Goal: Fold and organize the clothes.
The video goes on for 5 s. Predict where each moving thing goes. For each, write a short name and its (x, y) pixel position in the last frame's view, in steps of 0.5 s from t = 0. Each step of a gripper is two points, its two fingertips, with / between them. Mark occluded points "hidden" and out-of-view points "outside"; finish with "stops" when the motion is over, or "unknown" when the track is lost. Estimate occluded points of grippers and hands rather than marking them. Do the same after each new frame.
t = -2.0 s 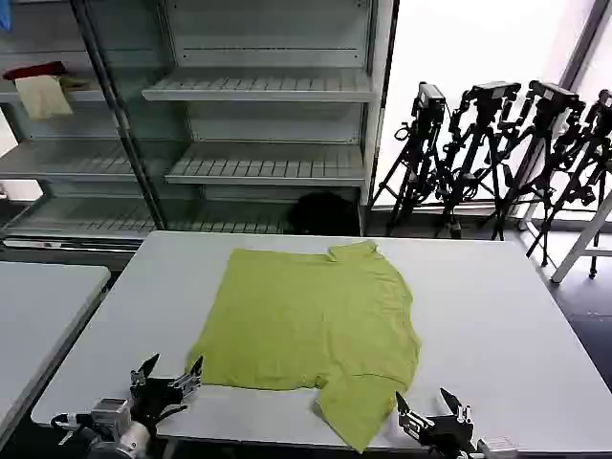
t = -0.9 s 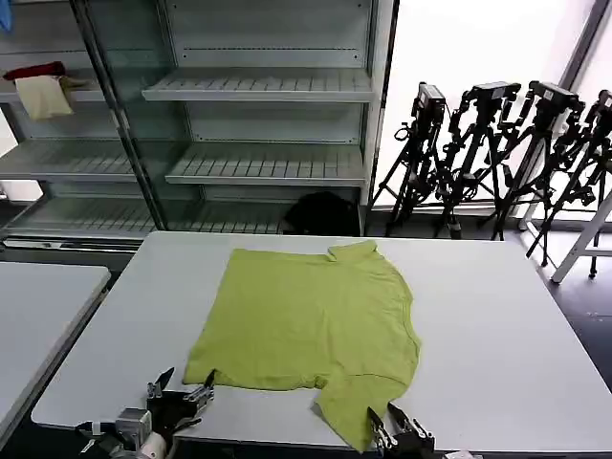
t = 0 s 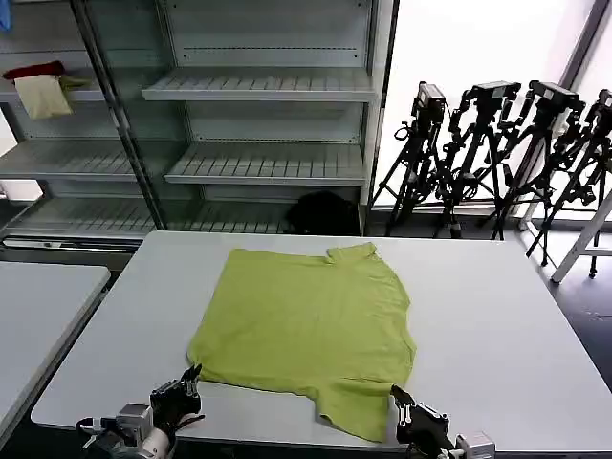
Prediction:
robot's left gripper: (198, 361)/(198, 361) (200, 330)/(200, 330) (200, 337)/(200, 337) (203, 338)/(203, 338) (203, 339)/(203, 339) (200, 325)/(200, 325) (205, 301)/(205, 301) (206, 296)/(206, 296) (210, 301)/(210, 301) (215, 303)/(215, 303) (214, 305)/(214, 305)
robot's right gripper: (396, 373)/(396, 373) (367, 361)/(402, 356) (361, 402)/(397, 396) (373, 413)/(373, 413) (364, 410)/(364, 410) (372, 376)/(372, 376) (381, 333)/(381, 333) (353, 347)/(388, 341) (346, 380)/(381, 373) (345, 384)/(375, 378) (348, 382)/(356, 380)

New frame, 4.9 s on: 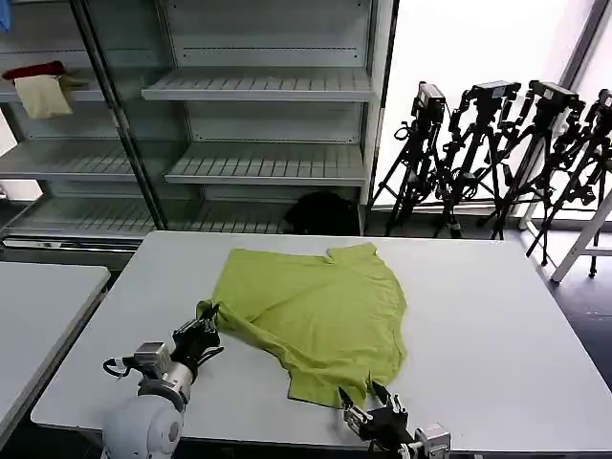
green T-shirt: (318, 316) (318, 316) (318, 311) (317, 309) (317, 308) (317, 308) (317, 308) (317, 305) (316, 303) stops
robot's left gripper: (215, 304)/(215, 304) (215, 305)/(215, 305) (212, 298)/(212, 298) (213, 294)/(213, 294) (219, 293)/(219, 293) (222, 292)/(222, 292) (224, 294)/(224, 294) (223, 287)/(223, 287) stops
robot's right gripper: (339, 385)/(367, 378) (355, 379)/(355, 379) (371, 366)/(371, 366) (390, 348)/(390, 348) (372, 350)/(406, 345) (382, 348)/(382, 348) (377, 344)/(377, 344) (389, 326)/(389, 326) (394, 300)/(394, 300) (397, 299)/(397, 299) (401, 285)/(401, 285)

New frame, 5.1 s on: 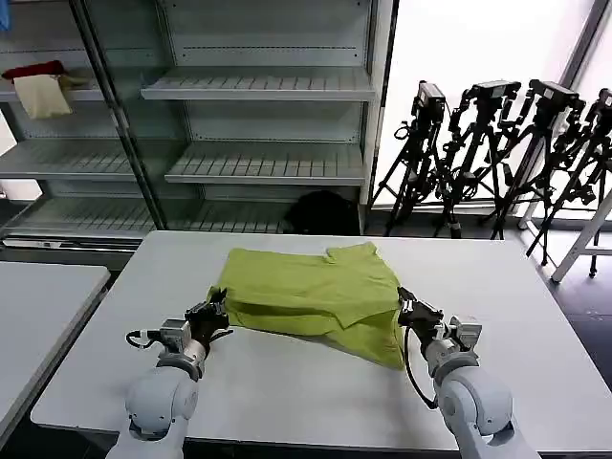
green T-shirt: (315, 298) (315, 299) (316, 299) (315, 299) (315, 299) (315, 300) (315, 301) (313, 310) (302, 333) (292, 351) (291, 353)
robot's left gripper: (223, 289)/(223, 289) (214, 288)/(237, 289) (208, 286)/(240, 288) (198, 293)/(231, 295) (195, 300)/(228, 303) (198, 306)/(224, 309) (215, 314)/(215, 314) (207, 324)/(207, 324) (190, 361)/(190, 361) (152, 383)/(191, 383) (136, 350)/(176, 348)
robot's right gripper: (401, 282)/(401, 282) (390, 267)/(421, 268) (393, 269)/(426, 268) (389, 316)/(423, 313) (390, 350)/(410, 347) (399, 359)/(399, 359) (404, 352)/(404, 352) (412, 357)/(412, 357) (409, 381)/(409, 381) (387, 414)/(424, 404) (395, 361)/(433, 355)

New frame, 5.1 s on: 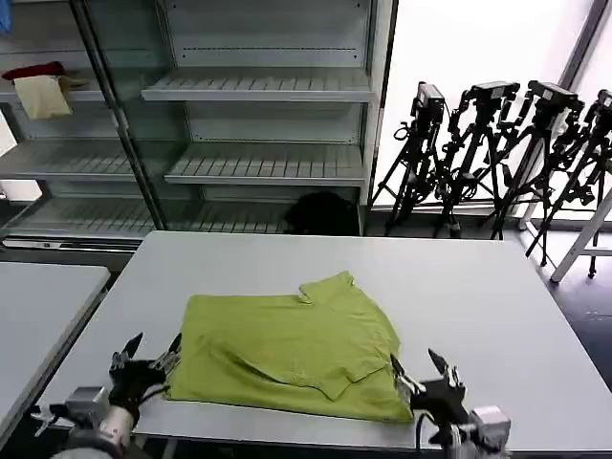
green T-shirt: (291, 354) (291, 354) (291, 354) (291, 354) (291, 354) (291, 351) (291, 349) (290, 349) (287, 358) (287, 366) (287, 367)
robot's left gripper: (141, 334)/(180, 333) (164, 281)/(197, 284) (169, 285)/(199, 289) (177, 293)/(202, 297) (187, 297)/(202, 300) (198, 301)/(198, 301) (196, 290)/(196, 290) (198, 288)/(198, 288) (193, 309)/(193, 309) (185, 322)/(185, 322) (174, 326)/(205, 331)
robot's right gripper: (388, 341)/(426, 336) (349, 273)/(379, 268) (345, 262)/(373, 257) (342, 266)/(369, 261) (342, 277)/(359, 272) (349, 278)/(349, 278) (351, 267)/(351, 267) (354, 280)/(354, 280) (359, 320)/(359, 320) (365, 338)/(365, 338) (349, 354)/(382, 346)

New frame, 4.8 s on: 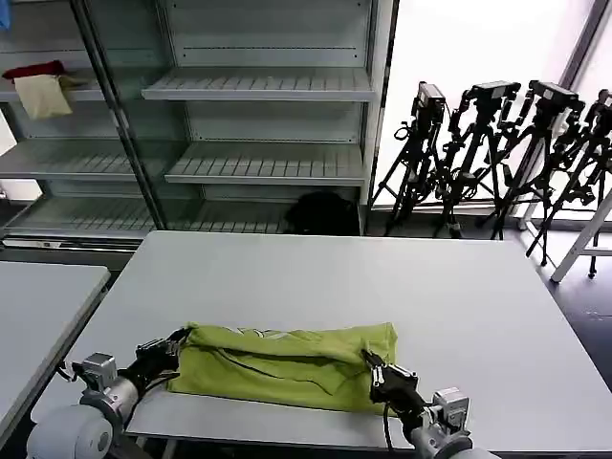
green T-shirt: (287, 367) (288, 368) (288, 368) (288, 368) (288, 368) (288, 368) (291, 368) (275, 364) (232, 354) (227, 351) (239, 353)
robot's left gripper: (188, 327)/(188, 327) (171, 326)/(203, 331) (157, 321)/(190, 324) (154, 326)/(188, 323) (153, 331)/(187, 326) (163, 340)/(193, 336) (188, 344)/(188, 344) (186, 340)/(186, 340) (136, 306)/(136, 306) (127, 282)/(127, 282) (216, 299)/(216, 299)
robot's right gripper: (365, 347)/(365, 347) (362, 358)/(397, 348) (386, 351)/(420, 340) (407, 284)/(443, 279) (422, 263)/(460, 259) (433, 259)/(472, 255) (441, 258)/(480, 255) (444, 259)/(484, 255) (444, 262)/(483, 259) (449, 266)/(488, 264) (448, 275)/(486, 273)

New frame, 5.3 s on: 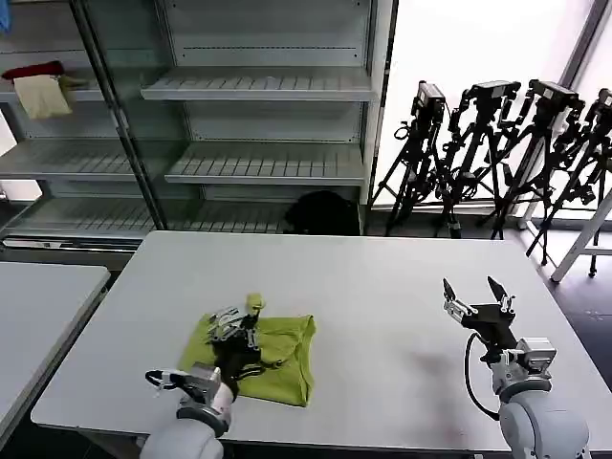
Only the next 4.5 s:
green T-shirt: (249, 356) (253, 358) (255, 359) (258, 359) (258, 359) (258, 359) (261, 359) (259, 357) (196, 336) (94, 302)
robot's left gripper: (252, 309)/(252, 309) (287, 322)/(287, 322) (284, 329)/(319, 335) (292, 322)/(327, 328) (213, 311)/(247, 314) (193, 331)/(226, 332) (215, 344)/(215, 344) (226, 345)/(226, 345) (181, 321)/(181, 321) (72, 272)/(72, 272)

